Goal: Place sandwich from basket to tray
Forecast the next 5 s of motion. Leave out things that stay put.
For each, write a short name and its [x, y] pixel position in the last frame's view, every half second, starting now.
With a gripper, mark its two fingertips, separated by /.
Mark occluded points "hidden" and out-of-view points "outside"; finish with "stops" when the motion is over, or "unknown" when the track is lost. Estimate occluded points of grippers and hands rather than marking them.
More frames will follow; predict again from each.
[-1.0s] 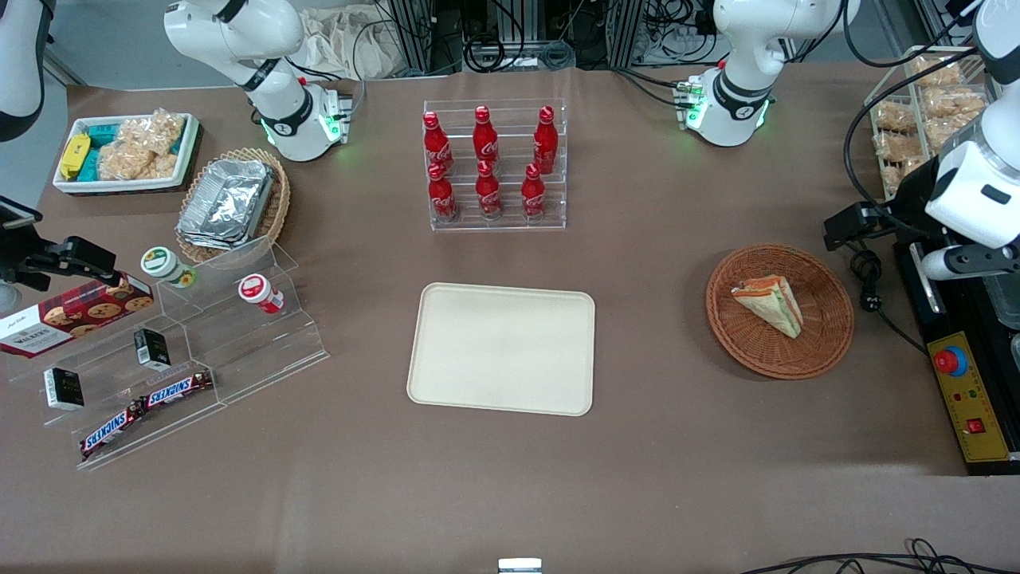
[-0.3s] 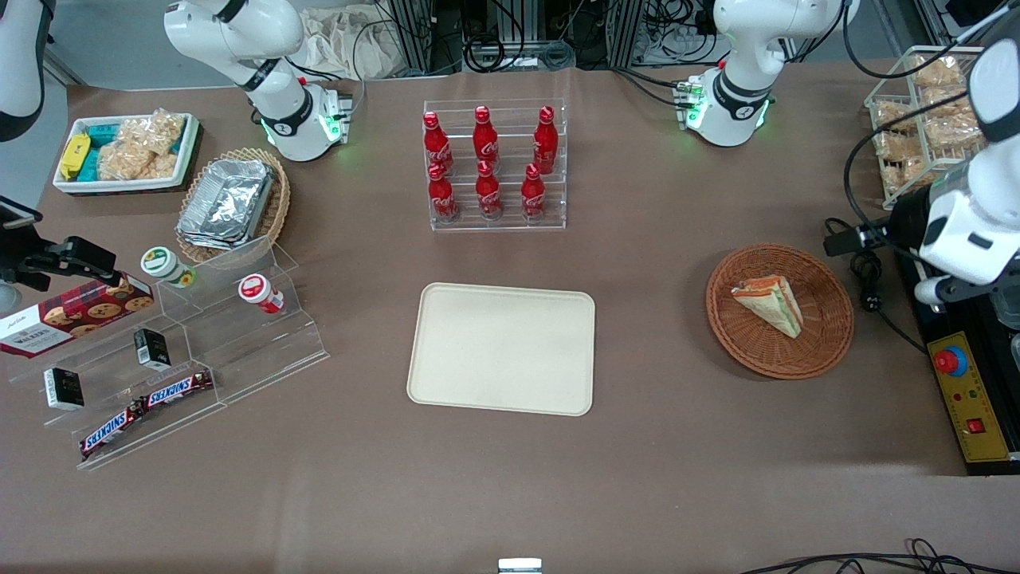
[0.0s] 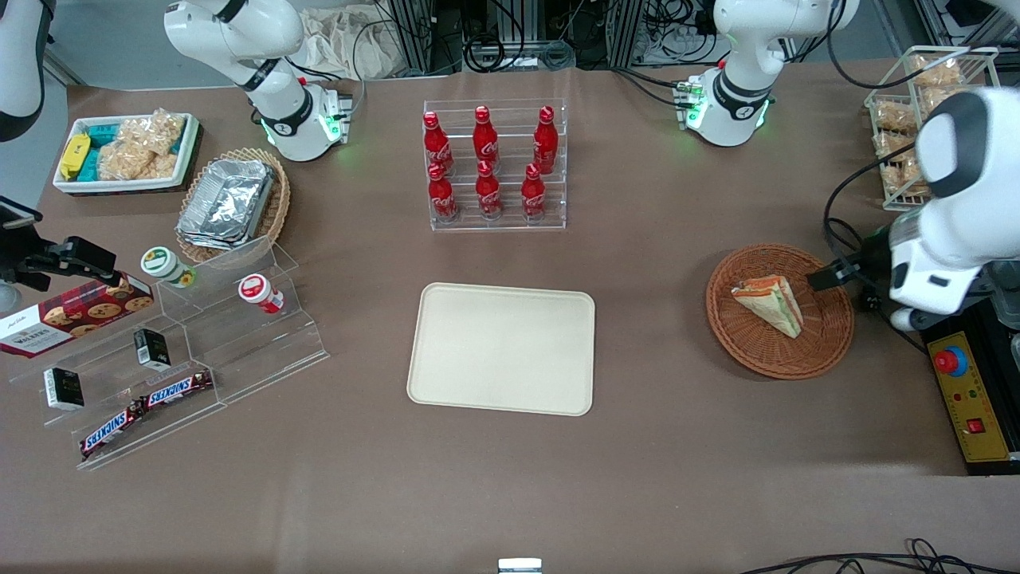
triangular sandwich: [771, 303] [771, 303] [771, 303] [755, 304] [737, 306] [620, 311] [583, 344] [574, 352] stops
gripper: [812, 287]/[856, 264] [771, 309]/[799, 278] [757, 317]/[781, 287] [763, 312]/[773, 299] [733, 297]/[742, 293] [603, 293]/[613, 293] [572, 332]/[581, 333] [564, 339]/[583, 343] [587, 338]/[633, 336] [704, 279]/[759, 278] [815, 228]/[876, 226]

